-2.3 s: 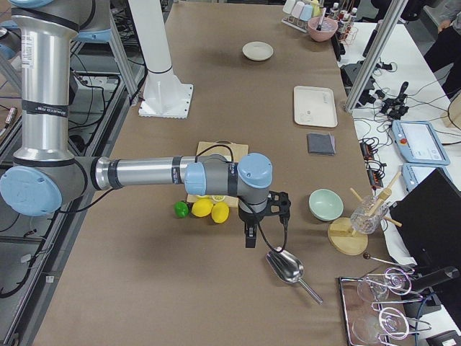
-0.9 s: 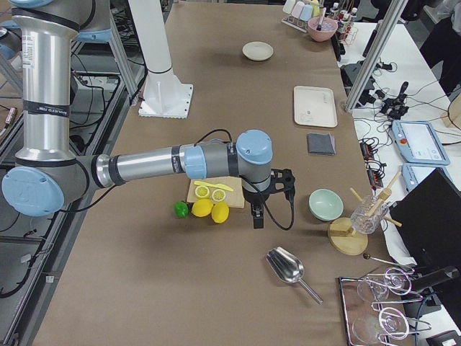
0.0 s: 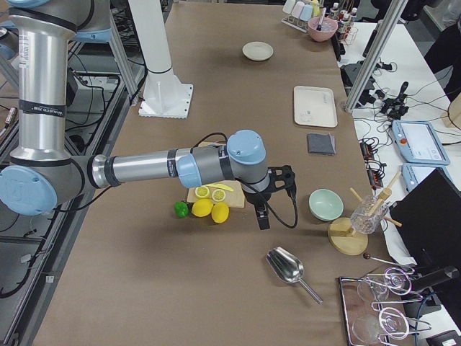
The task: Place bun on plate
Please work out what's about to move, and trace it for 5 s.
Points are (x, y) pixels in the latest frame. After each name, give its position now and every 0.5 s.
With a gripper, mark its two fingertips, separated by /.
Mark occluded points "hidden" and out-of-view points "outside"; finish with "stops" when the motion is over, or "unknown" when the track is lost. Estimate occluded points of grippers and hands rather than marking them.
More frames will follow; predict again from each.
round cream plate: (258, 50) (258, 50) (258, 50) (258, 50) (259, 53) (263, 62) (266, 72) (262, 82) (254, 92) (248, 101) (247, 102)
left gripper: (265, 229)/(264, 225) (267, 213)/(266, 209) (267, 209)/(266, 205) (267, 207)/(266, 203) (266, 205)/(266, 202) (266, 205)/(265, 202) (266, 205)/(265, 202) (266, 205)/(265, 202) (266, 205)/(266, 202) (267, 204)/(266, 201) (268, 197)/(267, 193)
right gripper: outside (267, 27)/(267, 24) (264, 33)/(264, 30) (260, 41)/(260, 38) (259, 49)/(259, 46) (262, 57)/(262, 54) (266, 66)/(266, 63) (261, 75)/(261, 72) (254, 84)/(254, 81) (247, 90)/(247, 87) (251, 82)/(251, 79)

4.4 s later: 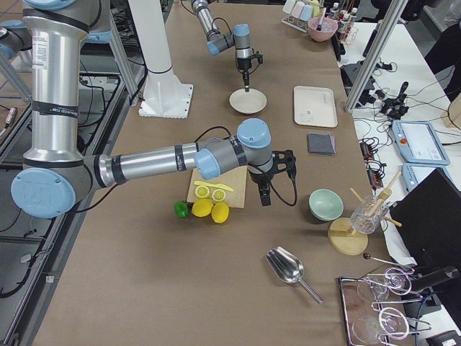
small pale bun: hidden hidden hidden (225, 161) (225, 161) (225, 161) (225, 161) (226, 159) (227, 156) (228, 153) (236, 133)
left gripper: (267, 205)/(266, 202) (268, 198)/(267, 195) (269, 191)/(268, 187) (268, 183)/(268, 179) (258, 172)/(258, 169) (248, 162)/(248, 158) (237, 162)/(237, 157) (232, 161)/(232, 155) (229, 158)/(229, 153) (227, 155)/(227, 150) (235, 135)/(235, 130)
right gripper: (247, 92)/(247, 89) (250, 83)/(250, 80) (253, 75)/(253, 72) (257, 65)/(257, 62) (264, 42)/(264, 39) (271, 19)/(271, 16) (272, 15)/(272, 12) stops

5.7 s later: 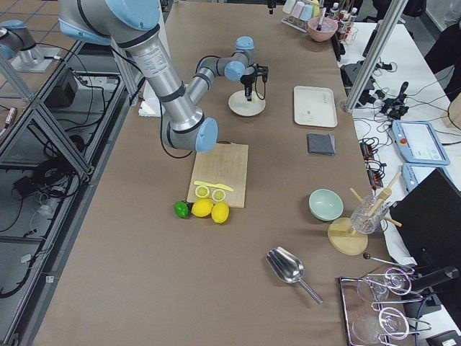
left gripper: (249, 101)/(249, 97) (246, 103)/(246, 98) (244, 104)/(243, 98) (249, 105)/(249, 100) (262, 115)/(262, 110) (282, 145)/(284, 141) (263, 211)/(264, 206) (244, 253)/(245, 248) (235, 257)/(235, 251) (229, 259)/(230, 253) (230, 259)/(231, 253)

